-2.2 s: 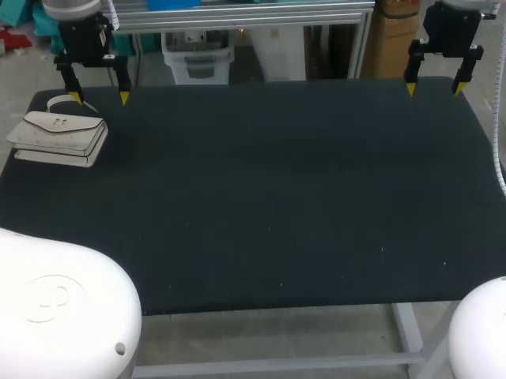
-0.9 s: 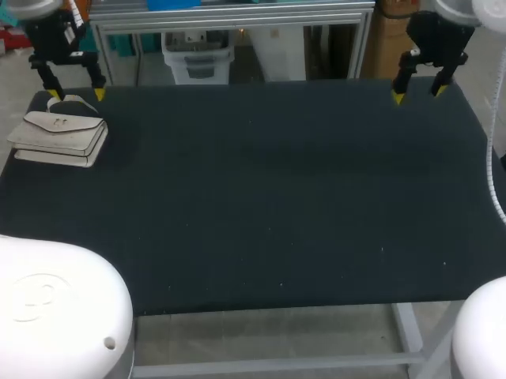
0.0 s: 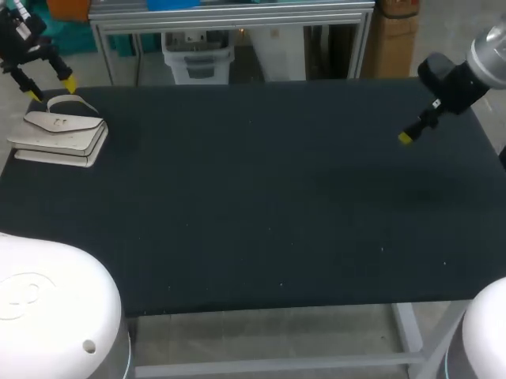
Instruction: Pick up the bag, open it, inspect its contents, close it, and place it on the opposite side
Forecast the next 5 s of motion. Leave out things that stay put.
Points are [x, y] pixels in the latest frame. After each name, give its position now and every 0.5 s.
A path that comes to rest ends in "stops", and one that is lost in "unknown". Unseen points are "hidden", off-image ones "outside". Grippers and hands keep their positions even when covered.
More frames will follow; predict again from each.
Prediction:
white handbag: [59, 136] [59, 136] [59, 136] [59, 136] [59, 136] [67, 135] [80, 138] [98, 144] [121, 151] [136, 154] [147, 157]
robot's left gripper: [54, 90] [28, 88] [8, 91] [4, 106] [17, 122] [24, 129] [34, 133] [54, 134] [79, 140] [95, 147] [96, 148]
robot's right gripper: [416, 126] [396, 138] [386, 158] [386, 167] stops

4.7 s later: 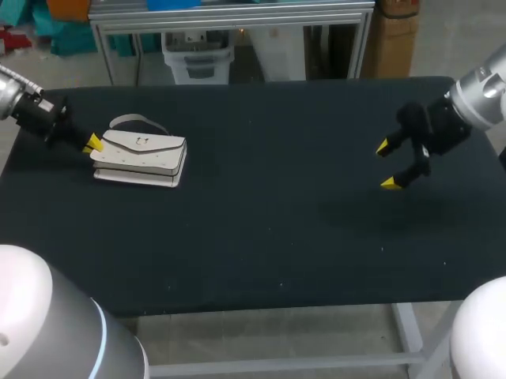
white handbag: [140, 155] [152, 159] [167, 162] [193, 165] [218, 168] [239, 174] [259, 179] stops
robot's left gripper: [96, 147] [97, 148] [125, 155] [150, 163] [178, 168] [201, 179] [217, 179] [219, 176] [209, 171] [181, 165] [174, 154]
robot's right gripper: [386, 166] [386, 166] [386, 166] [386, 166] [386, 166] [386, 166] [386, 166] [386, 166] [386, 166] [383, 162] [367, 161]

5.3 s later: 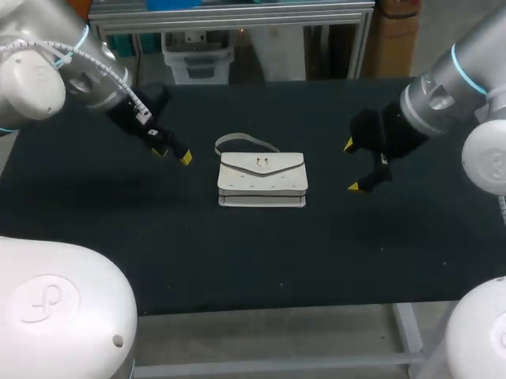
robot's left gripper: [174, 153] [172, 150] [184, 151] [189, 149] [196, 152] [205, 145] [203, 151] [207, 152] stops
robot's right gripper: [354, 165] [347, 168] [326, 172] [313, 180] [307, 188] [303, 186] [297, 186] [293, 181] [290, 180] [288, 178] [286, 182]

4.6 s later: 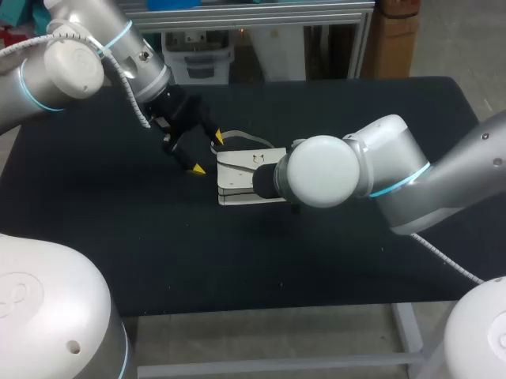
robot's left gripper: [209, 154] [209, 153] [214, 153] [220, 155] [222, 160] [231, 169] [243, 173] [244, 171] [248, 166] [251, 161] [239, 144]

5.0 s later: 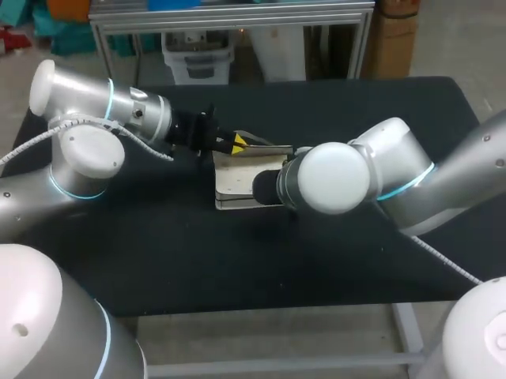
white handbag: [257, 174] [257, 174] [258, 174] [258, 174] [258, 174] [258, 174] [255, 170] [250, 159] [247, 151] [246, 147] [247, 145]
robot's left gripper: [239, 144] [238, 150] [244, 155] [245, 150] [244, 147] [244, 146] [243, 140] [238, 121] [233, 106] [231, 101] [233, 95]
robot's right gripper: [286, 187] [286, 187] [286, 187] [286, 187] [286, 187] [286, 187] [286, 187] [285, 174] [299, 157] [307, 156] [306, 155]

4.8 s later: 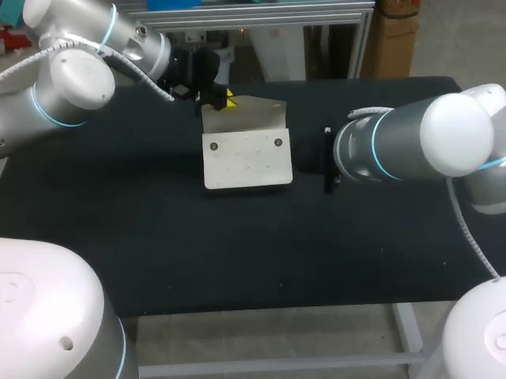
white handbag: [246, 144] [249, 146] [252, 148] [255, 149] [258, 150] [261, 150] [262, 153] [261, 155] stops
robot's left gripper: [231, 101] [242, 106] [242, 119] [238, 109] [243, 105] [245, 105] [246, 107] [247, 109] [245, 109] stops
robot's right gripper: [309, 157] [304, 153] [301, 146] [296, 145] [290, 136] [285, 133] [276, 131] [276, 142] [276, 152] [275, 162] [276, 162]

